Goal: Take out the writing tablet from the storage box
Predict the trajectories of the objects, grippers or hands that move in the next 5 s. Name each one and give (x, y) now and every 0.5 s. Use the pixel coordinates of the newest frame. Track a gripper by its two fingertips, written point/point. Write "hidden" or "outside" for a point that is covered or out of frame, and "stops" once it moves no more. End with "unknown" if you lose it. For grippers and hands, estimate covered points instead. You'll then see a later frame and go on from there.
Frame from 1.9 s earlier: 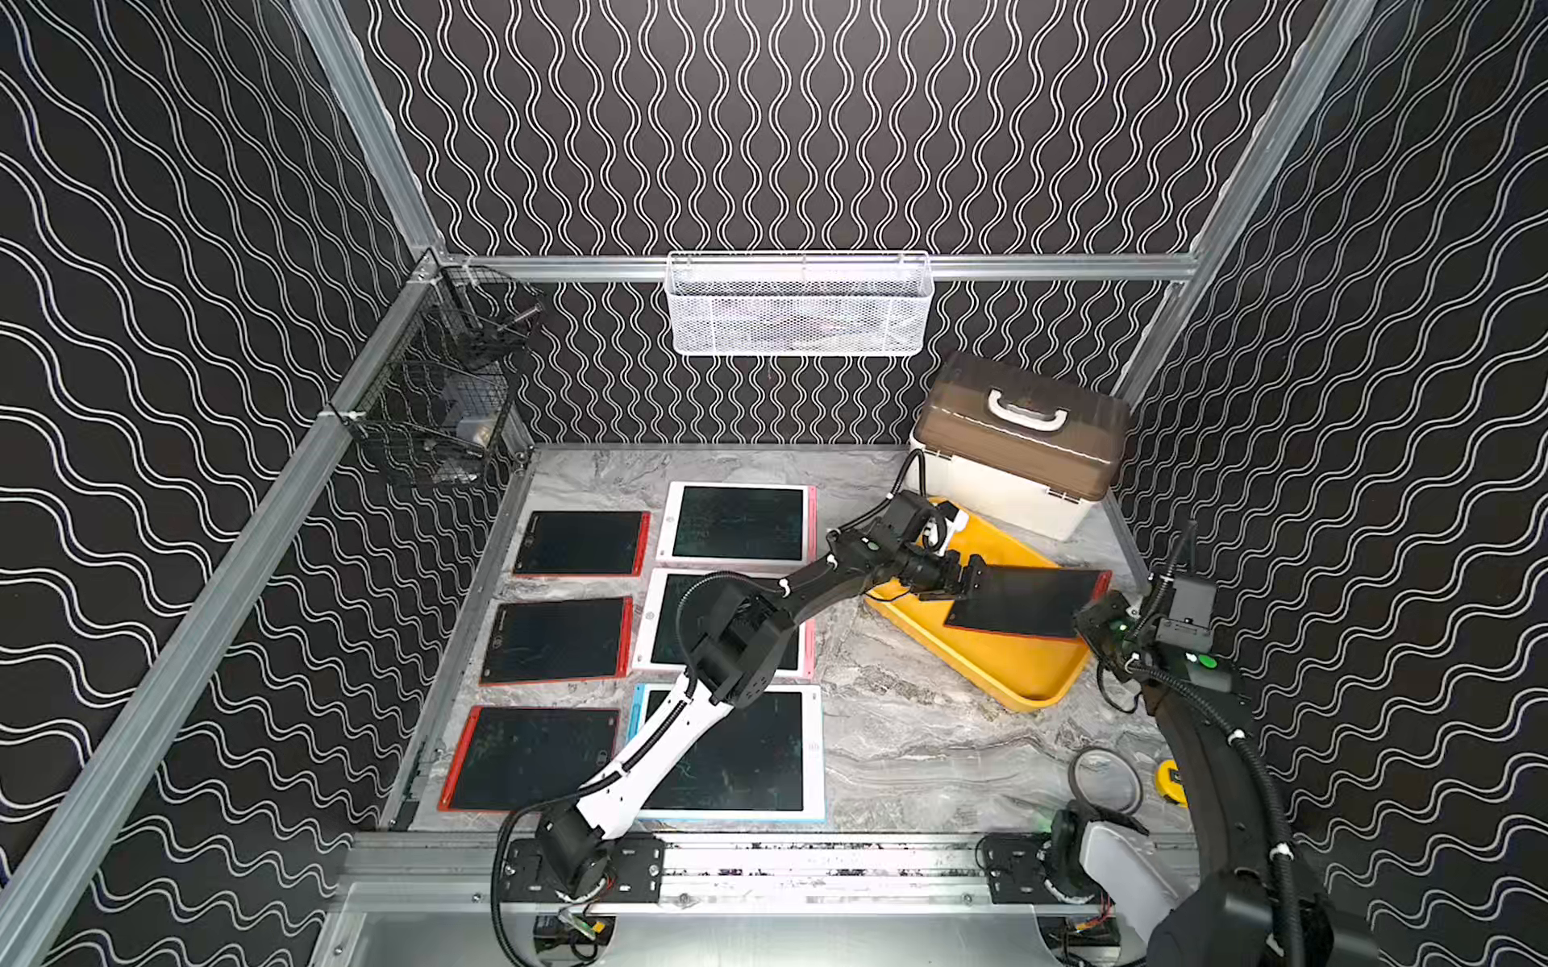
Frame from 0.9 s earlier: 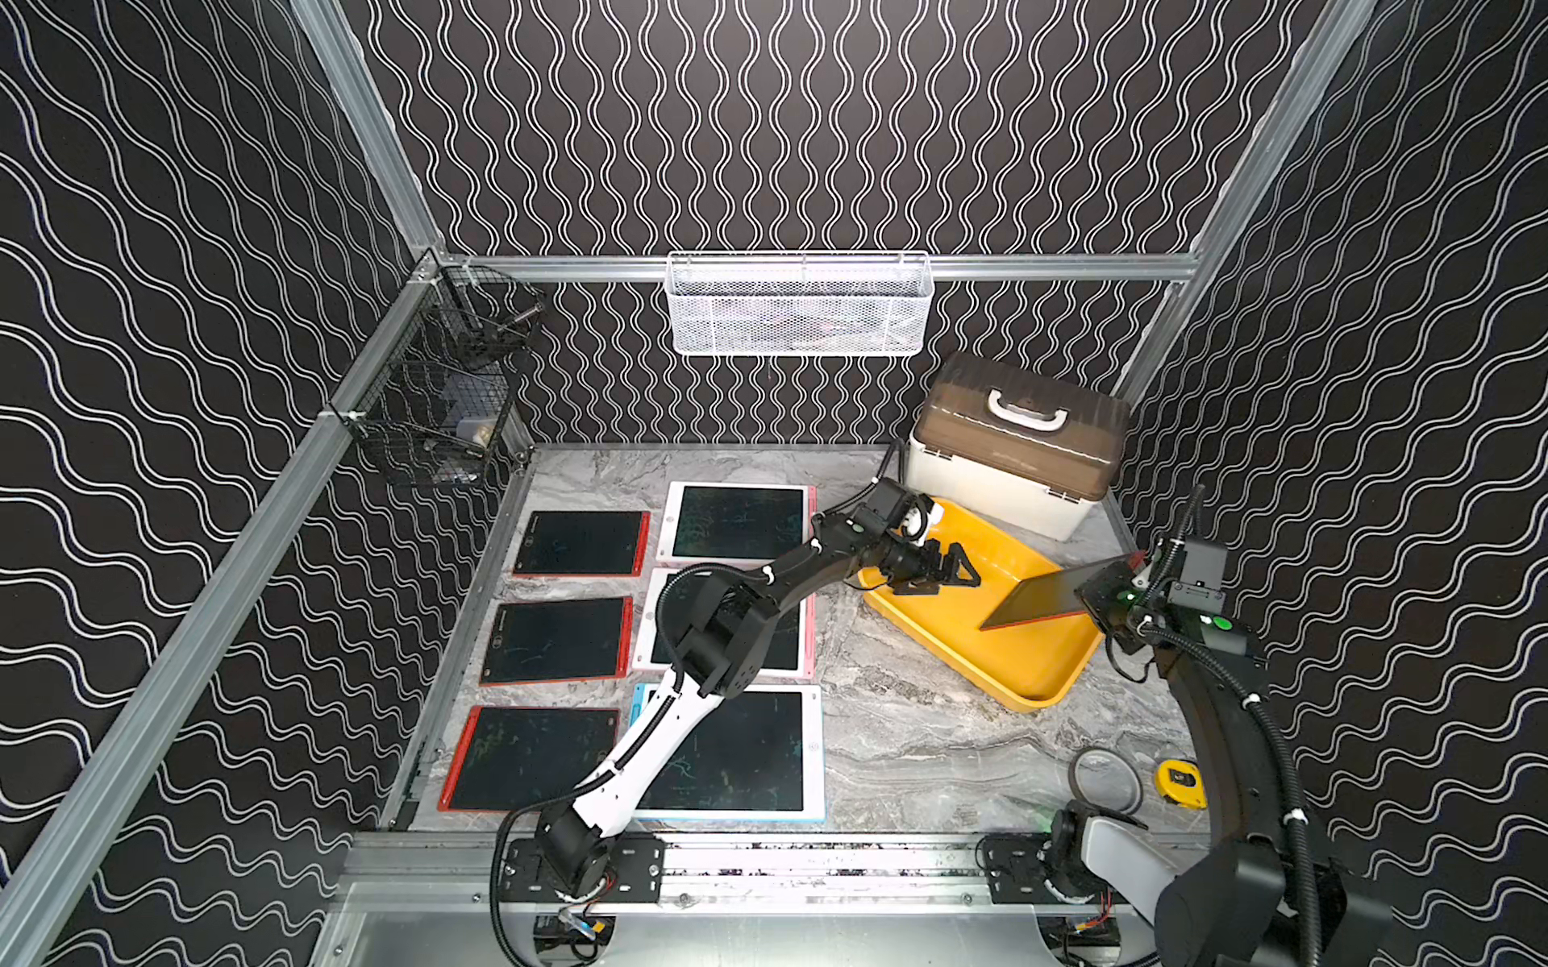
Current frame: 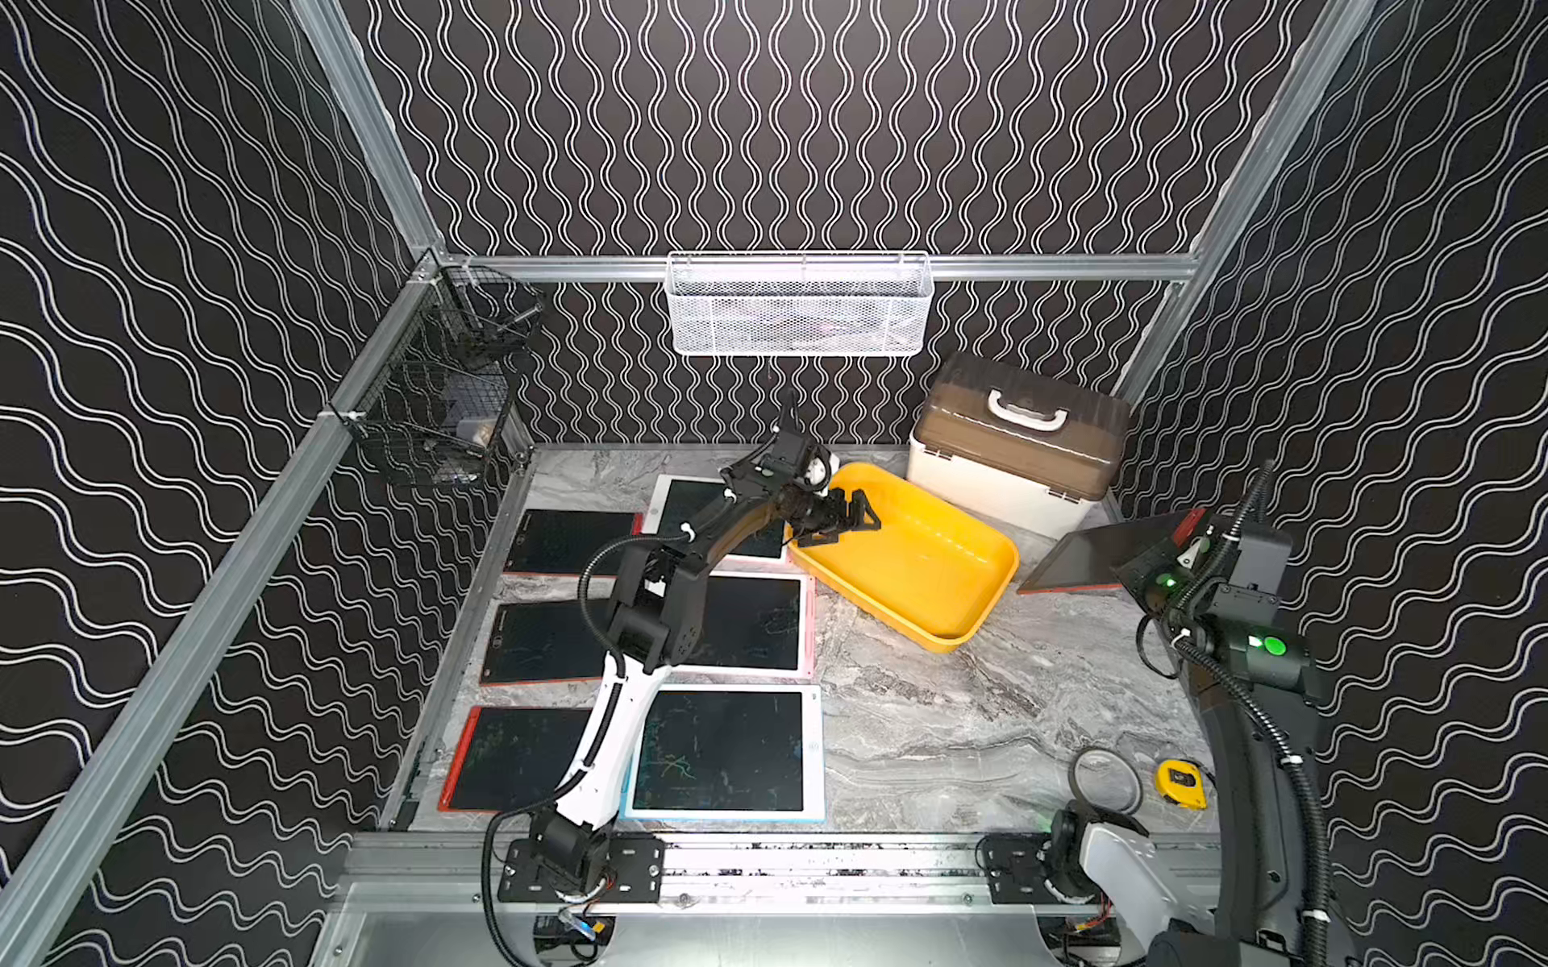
red-framed writing tablet: (1103, 554) (1100, 548) (1101, 542) (1109, 538) (1122, 531) (1144, 510) (1047, 551) (993, 612) (939, 673) (918, 698) (912, 706)
yellow storage box: (902, 556) (902, 556) (902, 556) (902, 556) (923, 562) (904, 556) (805, 520) (796, 492) (786, 464) stops
robot's left gripper: (841, 536)/(880, 523) (831, 427)/(871, 413) (771, 474)/(818, 481) (788, 514)/(830, 521) (827, 536)/(828, 536) (815, 534)/(819, 535) (695, 520)/(699, 520) (640, 470)/(646, 469) (649, 483)/(654, 482) stops
robot's right gripper: (1132, 557)/(1135, 559) (1129, 551)/(1131, 554) (1127, 545)/(1129, 548) (1129, 546)/(1131, 549) (1149, 537)/(1151, 540) (1183, 513)/(1185, 516) (1089, 562)/(1090, 565) (1014, 641)/(1015, 643) (968, 686)/(970, 688) (972, 697)/(1002, 733) (978, 664)/(1018, 701)

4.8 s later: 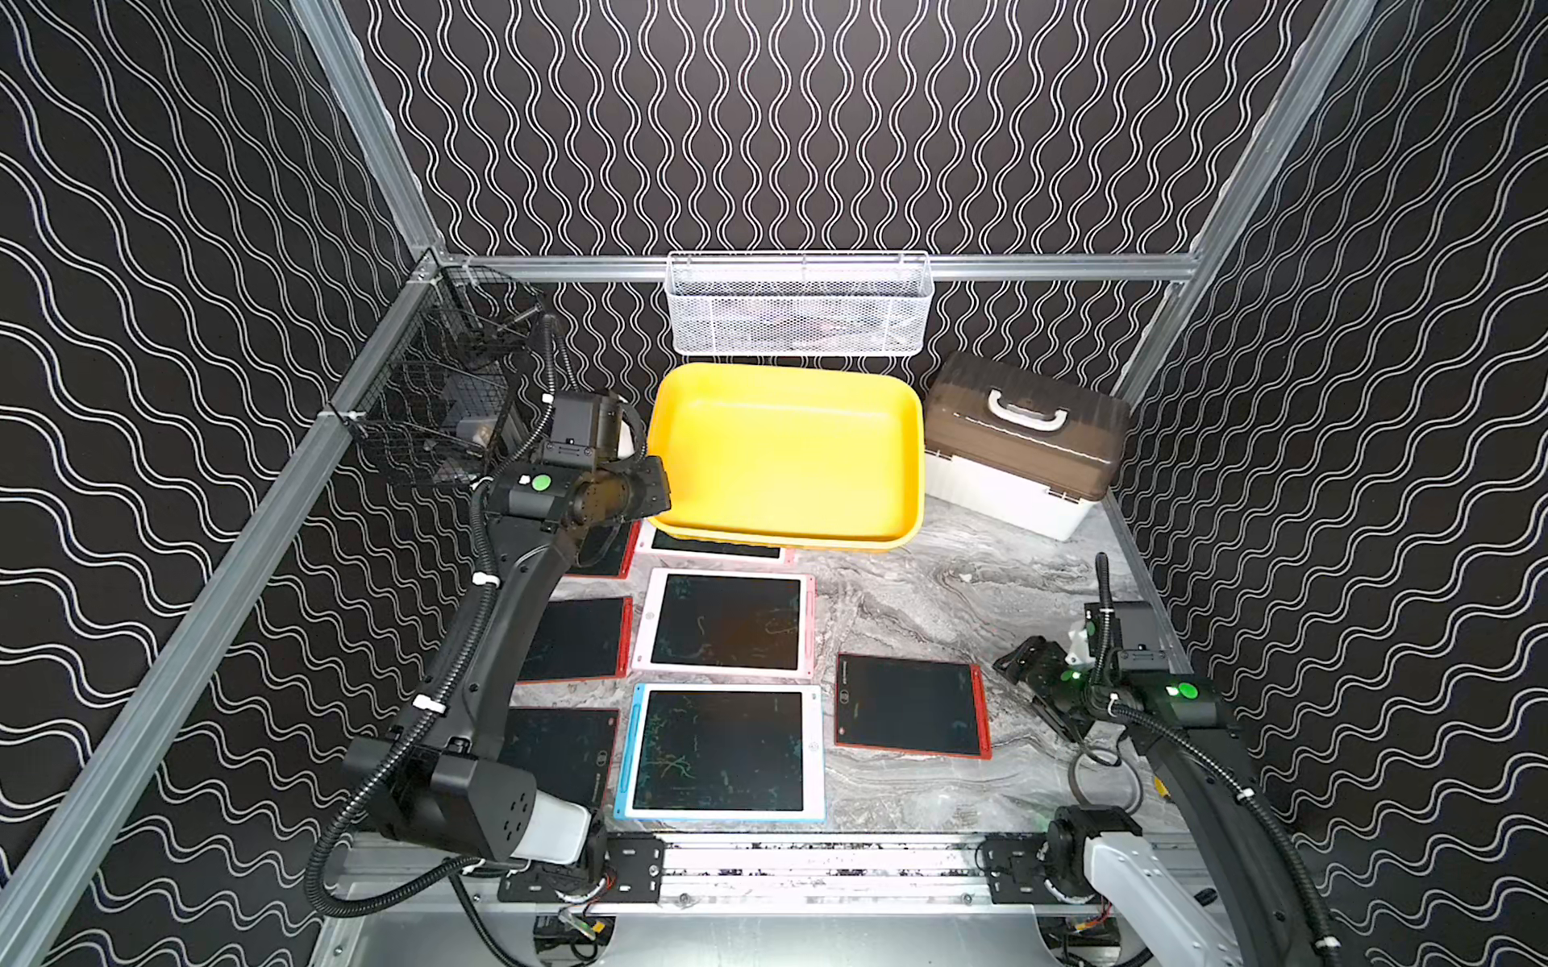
red-framed writing tablet: (912, 706) (912, 706) (912, 706) (910, 721) (913, 736) (918, 749) stops
yellow storage box: (786, 457) (791, 462) (795, 468) (798, 475) (818, 486) (842, 498) (875, 516) (942, 558) (988, 583) stops
robot's left gripper: (657, 488)/(661, 487) (673, 491)/(678, 489) (676, 499)/(681, 498) (684, 508)/(689, 506) (688, 517)/(692, 516) (714, 529)/(718, 528) (773, 525)/(777, 524) (864, 559)/(868, 559) (876, 584)/(901, 582) (746, 474)/(791, 463) (655, 479)/(700, 469)
robot's right gripper: (995, 665)/(1030, 702) (915, 641)/(964, 661) (863, 639)/(910, 645) (866, 664)/(914, 666) (873, 684)/(922, 687) (874, 697)/(923, 697) (882, 649)/(945, 649) (1015, 583)/(1088, 619) (1025, 568)/(1097, 604) (983, 502)/(1048, 533) (906, 468)/(963, 490)

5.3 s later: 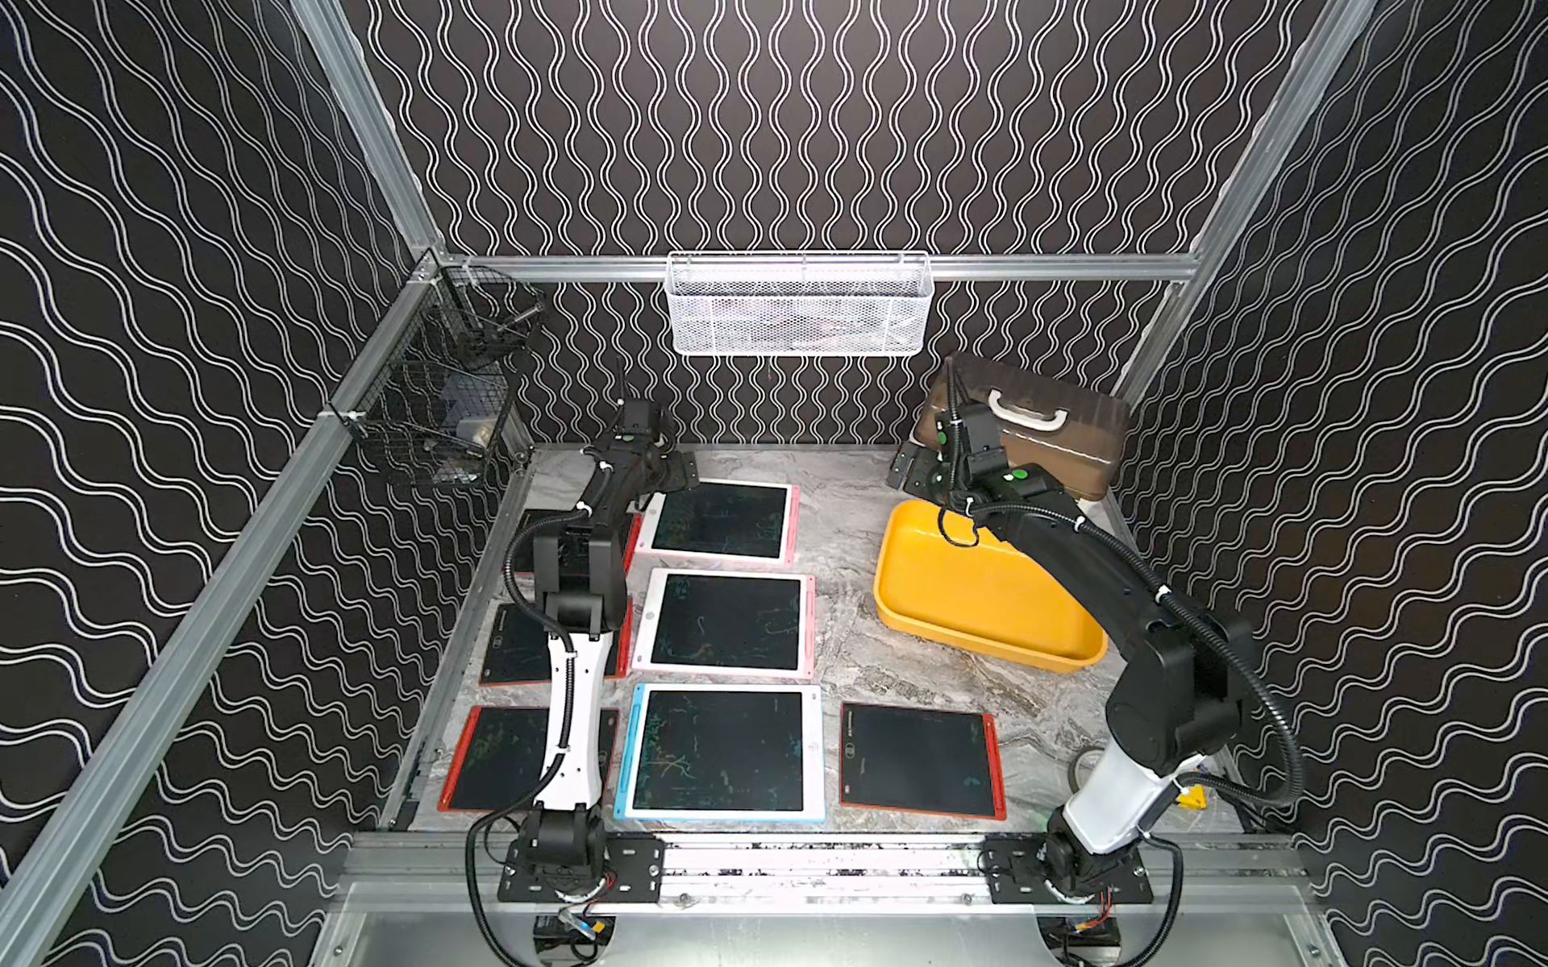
robot's left gripper: (645, 485)/(690, 476) (642, 496)/(686, 487) (667, 504)/(708, 488) (669, 500)/(711, 484) (610, 484)/(658, 469) (542, 490)/(596, 468) (542, 538)/(609, 519) (584, 602)/(648, 598) (592, 592)/(649, 588) (607, 581)/(663, 581) (610, 577)/(666, 578)
robot's right gripper: (894, 464)/(950, 484) (898, 465)/(953, 486) (911, 485)/(968, 508) (924, 500)/(982, 523) (1041, 506)/(1107, 540) (1093, 573)/(1157, 617) (1060, 553)/(1120, 589) (1066, 577)/(1127, 614) (1033, 597)/(1092, 624) (1000, 585)/(1056, 601) (990, 574)/(1045, 585)

